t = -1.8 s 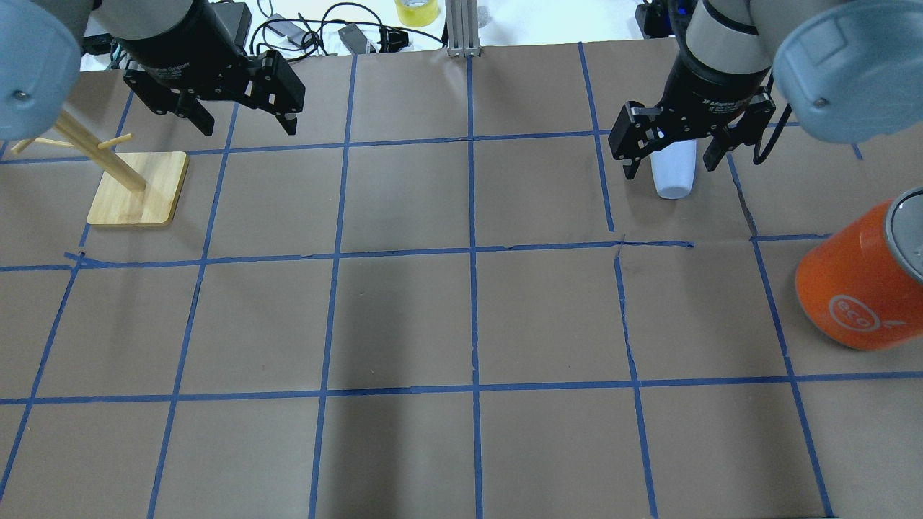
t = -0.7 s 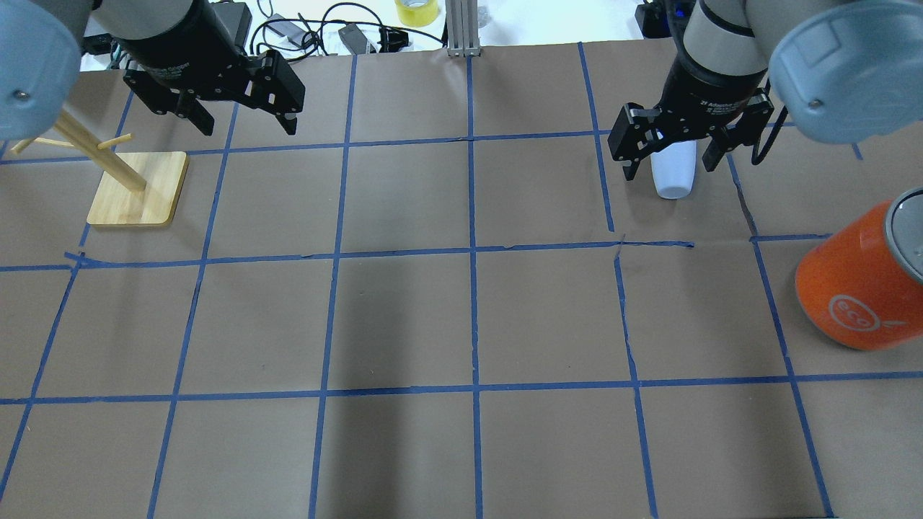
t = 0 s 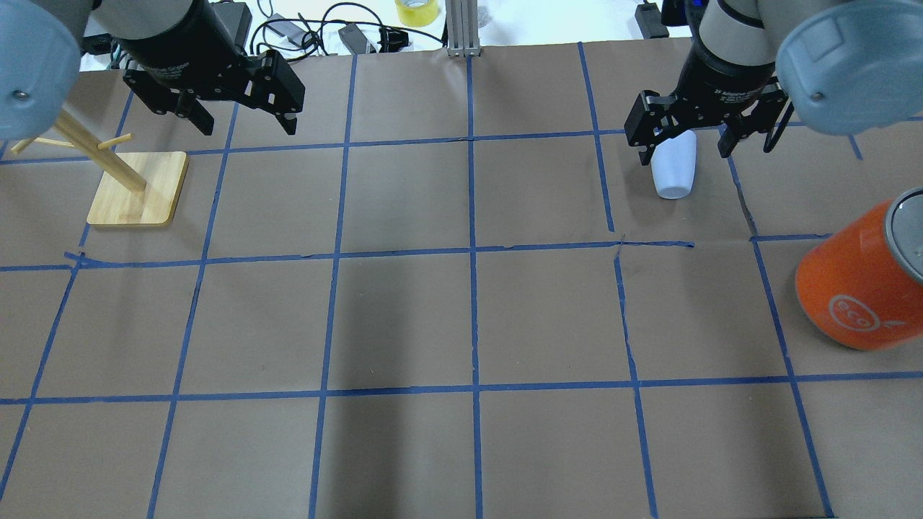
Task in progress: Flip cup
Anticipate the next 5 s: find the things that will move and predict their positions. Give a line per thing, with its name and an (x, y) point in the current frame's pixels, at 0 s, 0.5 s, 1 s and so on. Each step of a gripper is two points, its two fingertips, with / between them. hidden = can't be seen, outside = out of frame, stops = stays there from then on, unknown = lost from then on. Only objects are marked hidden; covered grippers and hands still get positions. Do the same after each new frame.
pale blue cup: (674, 163) (674, 163) (674, 163) (674, 163) (674, 163) (673, 163) (668, 156) (631, 151) (548, 165) (464, 179) (428, 195)
robot's right gripper: (646, 158)/(719, 152) (658, 153)/(730, 148) (649, 139)/(711, 134) (655, 140)/(711, 138) (653, 151)/(704, 153) (647, 159)/(694, 161) (651, 155)/(692, 155) (607, 135)/(649, 126) (506, 153)/(540, 131) (446, 190)/(466, 155) (421, 221)/(428, 182)

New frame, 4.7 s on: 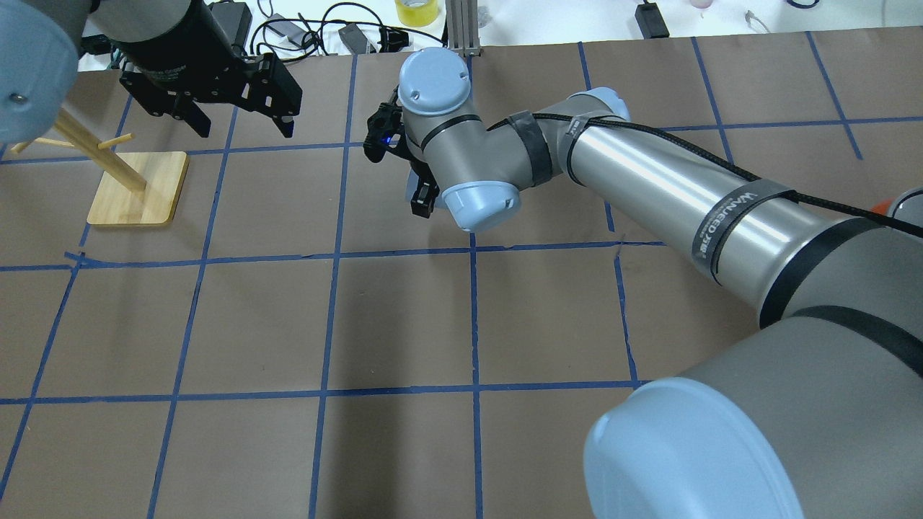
pale blue cup: (431, 185) (425, 202) (419, 220) stops
robot's left gripper: (211, 132)/(287, 130) (211, 132)/(287, 131) (211, 134)/(287, 133) (211, 134)/(287, 133) (212, 135)/(288, 133) (208, 136)/(284, 135) (205, 147)/(275, 140) (261, 176)/(311, 157) (330, 203)/(364, 180) (361, 204)/(387, 178) (373, 214)/(396, 187)
robot's right gripper: (430, 205)/(444, 168) (420, 227)/(423, 188) (416, 238)/(416, 200) (415, 249)/(415, 209) (412, 248)/(414, 202) (415, 225)/(437, 181) (496, 199)/(544, 171) (591, 175)/(654, 173) (617, 170)/(687, 174) (626, 180)/(700, 185) (629, 184)/(705, 188)

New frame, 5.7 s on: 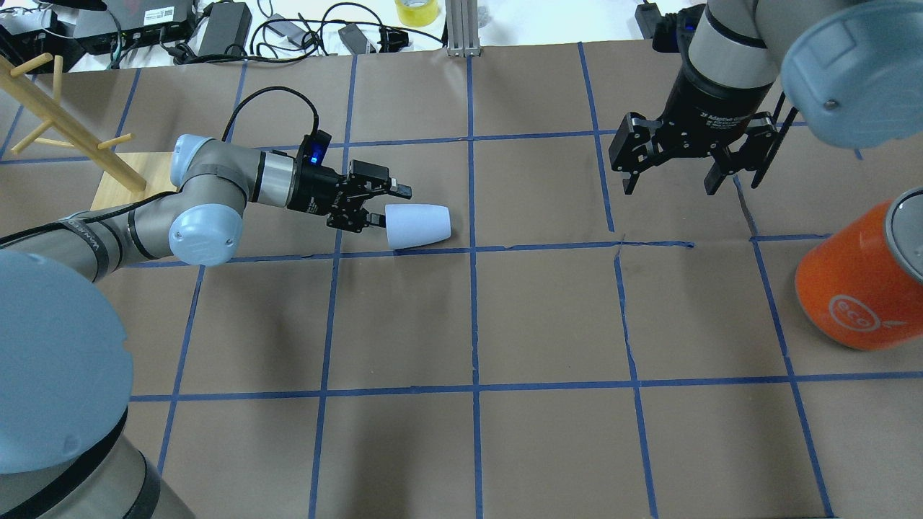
pale blue cup: (417, 226) (418, 224) (419, 222) (408, 211) (380, 195) (317, 183) (297, 173) (276, 163) (267, 160) stops
robot's left gripper: (394, 221)/(411, 193) (407, 217)/(419, 199) (413, 207)/(416, 202) (412, 193)/(413, 191) (381, 175)/(383, 173) (329, 167)/(331, 166) (295, 143)/(297, 143) (284, 144)/(287, 145) (280, 153)/(283, 154) (255, 149)/(290, 154) (225, 139)/(280, 141)

